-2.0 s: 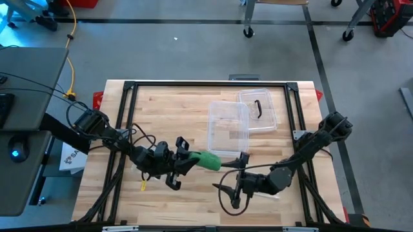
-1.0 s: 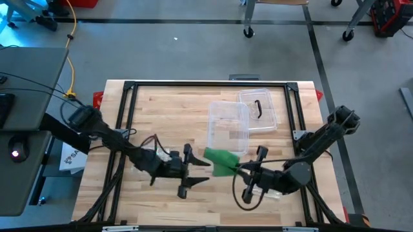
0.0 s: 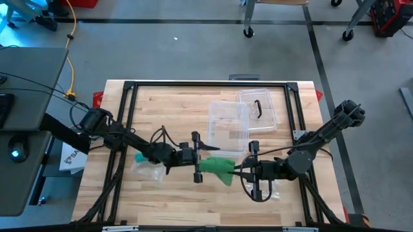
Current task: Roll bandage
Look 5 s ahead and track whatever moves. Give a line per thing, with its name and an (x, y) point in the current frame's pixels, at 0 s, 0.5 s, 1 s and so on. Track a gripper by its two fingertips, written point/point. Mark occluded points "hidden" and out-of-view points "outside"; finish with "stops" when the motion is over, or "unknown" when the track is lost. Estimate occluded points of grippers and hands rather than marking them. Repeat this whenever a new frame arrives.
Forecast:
robot's left gripper: (220, 150)/(221, 161) (209, 137)/(209, 137) (210, 166)/(210, 166) (208, 185)/(208, 185) (208, 187)/(206, 192) (203, 175)/(201, 183) (199, 160)/(199, 169) (205, 164)/(204, 172) (207, 162)/(206, 169) (207, 169)/(206, 170) (202, 179)/(202, 179)
robot's right gripper: (228, 171)/(228, 170) (231, 184)/(231, 183) (231, 174)/(231, 174) (226, 171)/(226, 171) (226, 172)/(226, 172) (229, 176)/(229, 175) (228, 178)/(228, 177) (227, 177)/(228, 177) (225, 177)/(225, 176) (224, 178)/(224, 177) (223, 186)/(224, 177)

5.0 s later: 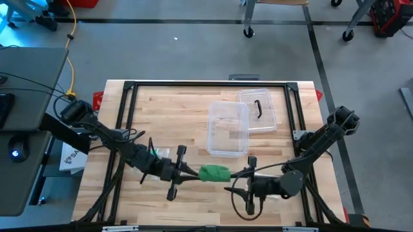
green bandage: (214, 173) (208, 177) (211, 176) (213, 176) (214, 174) (213, 172) (211, 171) (209, 176) (208, 181) (206, 176) (202, 172)
robot's left gripper: (202, 179)/(202, 179) (199, 183)/(198, 184) (205, 172)/(201, 182) (207, 172)/(207, 174) (203, 175)/(203, 176) (200, 171)/(200, 171) (200, 175)/(200, 175) (195, 186)/(195, 186) (193, 181)/(192, 181) (193, 178)/(193, 178) (189, 176)/(189, 176)
robot's right gripper: (223, 186)/(224, 177) (218, 179)/(218, 178) (222, 183)/(222, 183) (222, 183)/(222, 182) (226, 188)/(227, 178) (228, 179)/(231, 167) (216, 157)/(217, 155) (218, 146)/(218, 145) (212, 174)/(212, 174) (211, 179)/(212, 175) (219, 174)/(224, 162)

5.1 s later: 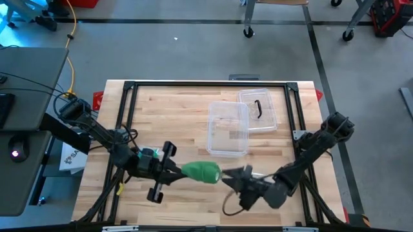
green bandage: (201, 171) (204, 161) (208, 159) (212, 158) (212, 155) (212, 154) (212, 156) (212, 159) (213, 154) stops
robot's left gripper: (188, 175)/(188, 175) (190, 168)/(190, 168) (198, 157)/(198, 157) (200, 162)/(200, 162) (199, 162)/(199, 162) (199, 163)/(199, 163) (199, 163)/(199, 163) (200, 160)/(200, 161) stops
robot's right gripper: (221, 179)/(222, 171) (217, 167)/(213, 169) (214, 164)/(211, 165) (211, 153)/(209, 153) (211, 152)/(213, 145) (209, 153)/(213, 142) (206, 157)/(207, 146) (219, 185)/(216, 178) (218, 160)/(215, 159) (214, 152)/(210, 153) (210, 149)/(210, 149)

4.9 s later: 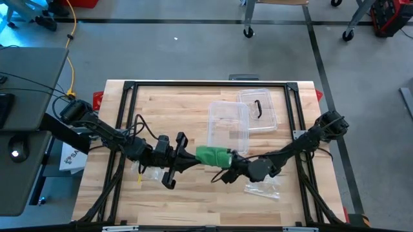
green bandage: (214, 156) (217, 157) (216, 162) (216, 167) (217, 169) (216, 168) (217, 172) (214, 174) (206, 172) (198, 169) (202, 166)
robot's left gripper: (201, 160)/(201, 160) (207, 154)/(207, 154) (207, 159)/(207, 159) (205, 156)/(205, 156) (205, 162)/(205, 162) (205, 163)/(205, 163) (205, 162)/(205, 162) (205, 173)/(205, 173) (200, 185)/(200, 185) (186, 192)/(186, 192) (198, 175)/(198, 175)
robot's right gripper: (210, 148)/(209, 149) (213, 172)/(213, 172) (214, 175)/(214, 175) (221, 196)/(221, 196) (220, 191)/(220, 191) (224, 188)/(224, 188) (227, 202)/(227, 202) (223, 164)/(223, 164) (215, 148)/(215, 148) (207, 171)/(207, 171) (208, 167)/(208, 167)

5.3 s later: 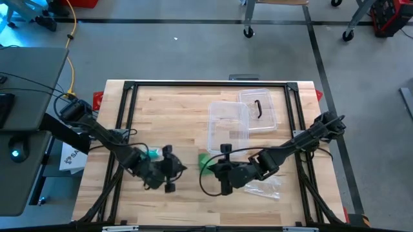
green bandage: (207, 164) (208, 165) (201, 167) (193, 152) (186, 135) (188, 156) (190, 164) (190, 165) (190, 165) (188, 164) (185, 163)
robot's left gripper: (188, 168)/(188, 169) (193, 160)/(192, 166) (195, 168)/(194, 174) (173, 172)/(174, 177) (165, 165)/(166, 171) (169, 159)/(171, 165) (177, 160)/(179, 166) (185, 142)/(186, 147) (186, 139)/(186, 146) (181, 146)/(181, 149) (179, 141)/(180, 145)
robot's right gripper: (208, 167)/(208, 167) (213, 172)/(213, 172) (195, 165)/(195, 165) (189, 149)/(189, 149) (180, 133)/(180, 133) (189, 183)/(189, 183) (197, 204)/(195, 196) (217, 204)/(215, 195) (225, 195)/(224, 188) (210, 202)/(208, 196) (189, 172)/(189, 171)

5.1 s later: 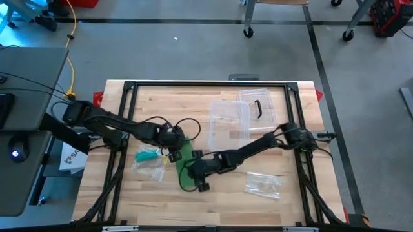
green bandage: (185, 162) (188, 168) (191, 174) (192, 174) (190, 171) (188, 168) (187, 166) (186, 163) stops
robot's left gripper: (178, 141)/(179, 145) (177, 138)/(179, 141) (176, 142)/(177, 146) (178, 133)/(179, 136) (175, 132)/(176, 134) (179, 136)/(180, 139) (180, 139)/(180, 142) (179, 143)/(180, 146) (178, 140)/(179, 144) (175, 137)/(176, 140) (176, 138)/(177, 142)
robot's right gripper: (188, 173)/(188, 172) (195, 191)/(195, 191) (213, 223)/(213, 223) (216, 225)/(216, 224) (212, 220)/(212, 220) (197, 203)/(197, 203) (195, 197)/(193, 191) (191, 182)/(190, 175) (195, 179)/(195, 171) (196, 187)/(194, 179) (189, 166)/(188, 158)

